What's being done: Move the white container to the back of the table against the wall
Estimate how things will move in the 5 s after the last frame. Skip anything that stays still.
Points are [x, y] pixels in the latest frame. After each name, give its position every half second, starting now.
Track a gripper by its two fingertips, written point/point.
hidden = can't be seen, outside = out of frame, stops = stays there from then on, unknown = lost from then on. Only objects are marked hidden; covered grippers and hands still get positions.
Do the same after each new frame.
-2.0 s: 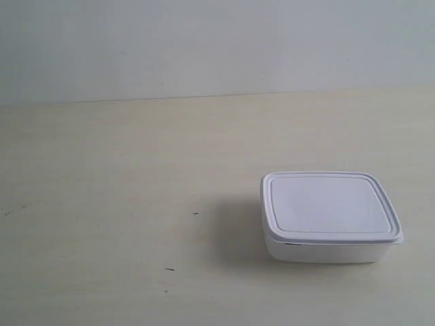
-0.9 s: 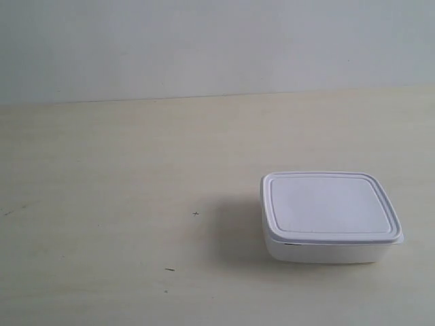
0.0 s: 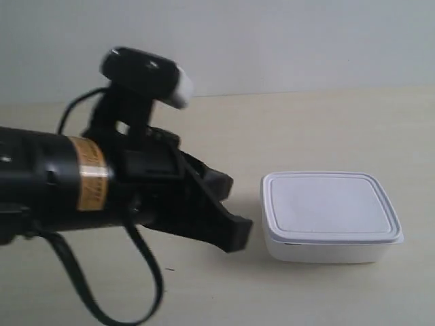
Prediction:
white lidded container: [330, 217] [330, 217] [330, 215] [329, 214] [328, 212] [325, 203] [319, 190] [309, 166] [302, 150] [296, 138] [291, 127]
left gripper: [243, 238]/[247, 228] [338, 284]/[341, 276] [346, 282]/[348, 274] [353, 280]/[355, 273] [358, 275]/[360, 268] [351, 261]/[353, 255] [343, 235]/[345, 229] [334, 206]/[336, 201] [329, 187]/[331, 182] [320, 171]/[322, 166] [310, 156]/[312, 152]
right gripper: outside [365, 215]/[364, 206] [357, 218]/[357, 209] [350, 221]/[350, 213] [343, 222]/[343, 214] [341, 214]/[341, 206] [337, 199]/[337, 192] [320, 175]/[320, 168] [309, 158]/[309, 152] [301, 145]/[301, 139] [294, 132]/[294, 126]

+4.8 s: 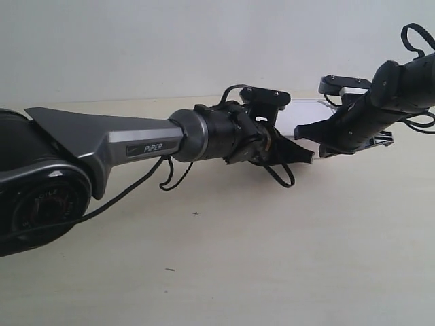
white lidded container: [292, 130] [288, 122] [285, 115] [282, 109] [279, 102] [277, 98] stops
left gripper: [311, 160]/[313, 155] [309, 152]/[310, 147] [304, 142]/[305, 138] [299, 135]/[300, 131] [298, 134]/[299, 130] [297, 133]/[298, 129] [294, 139]/[295, 135] [293, 141]/[295, 137] [285, 149]/[288, 144] [314, 108]/[319, 101] outside
right gripper: [296, 135]/[296, 130] [291, 126]/[291, 121] [284, 118]/[285, 113] [276, 110]/[277, 106] [270, 103]/[270, 98] [267, 101]/[267, 96] [268, 101]/[268, 96] [266, 102]/[266, 97] [270, 99]/[270, 94] outside outside

